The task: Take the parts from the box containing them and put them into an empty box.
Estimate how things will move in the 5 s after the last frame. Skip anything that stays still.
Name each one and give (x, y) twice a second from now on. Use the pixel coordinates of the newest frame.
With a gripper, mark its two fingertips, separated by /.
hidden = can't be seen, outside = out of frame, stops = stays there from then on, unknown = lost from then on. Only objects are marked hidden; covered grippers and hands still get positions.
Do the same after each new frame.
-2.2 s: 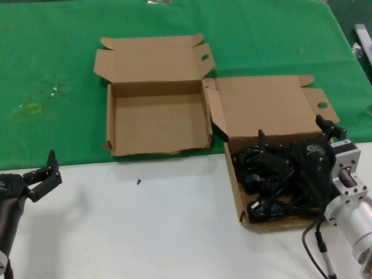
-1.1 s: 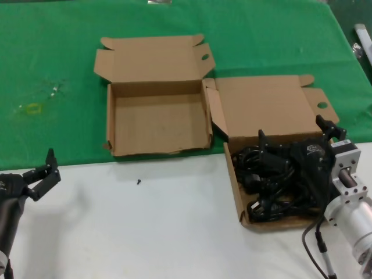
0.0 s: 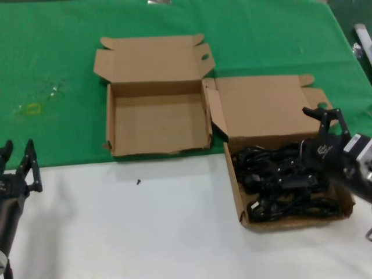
black bundled power cord: (285, 177) (285, 177) (285, 177) (285, 177) (285, 176) (285, 173) (285, 166) (284, 156) (242, 119) (178, 114) (149, 118)
robot's left gripper: (11, 146)/(33, 145) (19, 145)/(26, 144) stops
robot's right gripper: (267, 158)/(306, 111) (286, 183)/(289, 120) (304, 187)/(287, 131) (304, 183)/(285, 133) (301, 183)/(285, 142) (295, 174)/(287, 154) (299, 168)/(296, 158) (299, 149)/(297, 139) (252, 116)/(250, 105) (189, 111)/(187, 101) (158, 114)/(155, 105)

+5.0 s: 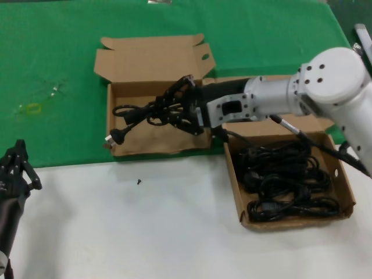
black bundled power cord: (149, 118) (146, 120) (152, 120) (158, 120) (163, 120) stops
robot's left gripper: (20, 144)/(24, 144) (20, 144)/(24, 144) (20, 144)/(24, 144) (20, 144)/(24, 144) (20, 144)/(24, 144) (20, 144)/(24, 144) (20, 144)/(24, 144) (19, 144)/(25, 144) (11, 146)/(33, 145) (0, 149)/(42, 147) outside/(51, 150)
robot's right gripper: (158, 114)/(155, 105) (155, 118)/(153, 109) (164, 122)/(162, 113) (168, 123)/(166, 115) (170, 124)/(166, 110) (175, 122)/(168, 94) (188, 119)/(179, 73) (189, 121)/(182, 68) (186, 125)/(194, 69) (192, 126)/(217, 75) (208, 127)/(248, 86)

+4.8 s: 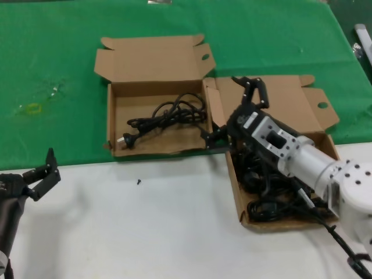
robot's right gripper: (200, 126)/(235, 81) (224, 128)/(270, 95) (256, 132)/(310, 114) (262, 132)/(317, 118) stops

